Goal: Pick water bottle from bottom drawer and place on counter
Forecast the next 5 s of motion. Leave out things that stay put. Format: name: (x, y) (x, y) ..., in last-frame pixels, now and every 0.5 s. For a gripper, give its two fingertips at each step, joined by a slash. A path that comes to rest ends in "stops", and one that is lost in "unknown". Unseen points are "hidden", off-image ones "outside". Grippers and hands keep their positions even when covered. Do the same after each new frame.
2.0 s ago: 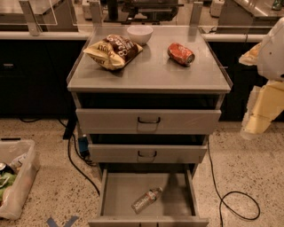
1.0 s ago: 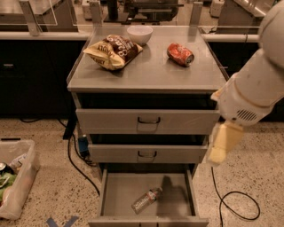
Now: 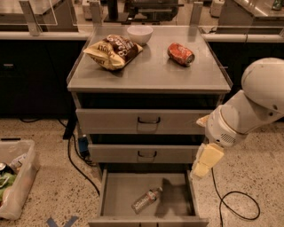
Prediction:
robot gripper: (195, 177)/(197, 121) (189, 183)/(191, 132) (183, 188)/(188, 139) (168, 208)/(178, 162) (163, 213)/(176, 170) (164, 211)/(177, 169) (160, 209)/(175, 174) (158, 208)/(172, 173) (154, 203)/(164, 171) (150, 207)/(160, 175) (145, 212)/(156, 179)

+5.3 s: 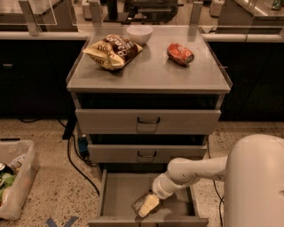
robot gripper: (142, 215)/(154, 182) (148, 213)/(160, 181) (158, 213)/(166, 182) (156, 213)/(162, 181) (152, 213)/(150, 180) (154, 212)/(150, 179) (153, 213)/(149, 179) (152, 215)/(149, 180) (151, 218)/(149, 181) (148, 221)/(147, 185) (146, 218)/(148, 182)

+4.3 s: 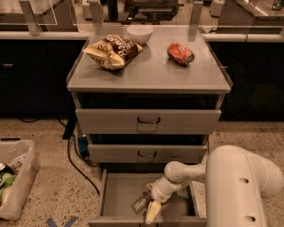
robot gripper: (148, 222)/(147, 186) (147, 219)/(148, 183) (146, 218)/(148, 182) (146, 218)/(148, 182) (145, 217)/(149, 182) (143, 213)/(148, 179) (143, 209)/(147, 177) (145, 212)/(148, 179) (147, 215)/(149, 181) (147, 215)/(148, 181) (146, 216)/(148, 185)

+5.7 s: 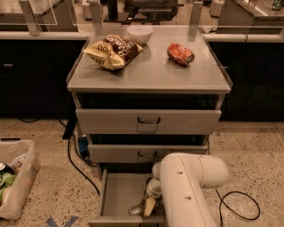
robot gripper: (146, 216)/(147, 194) (146, 216)/(146, 202) (146, 216)/(146, 202) (147, 213)/(147, 201) (148, 211)/(147, 200) (149, 209)/(147, 200) (148, 209)/(148, 198) (148, 213)/(149, 190) (148, 216)/(149, 184) stops

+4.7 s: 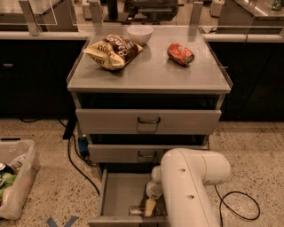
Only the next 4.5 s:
robot gripper: (147, 216)/(148, 184) (147, 216)/(147, 184) (147, 216)/(147, 185) (146, 216)/(146, 185) (146, 216)/(146, 190) (146, 216)/(146, 196) (146, 215)/(146, 201) stops

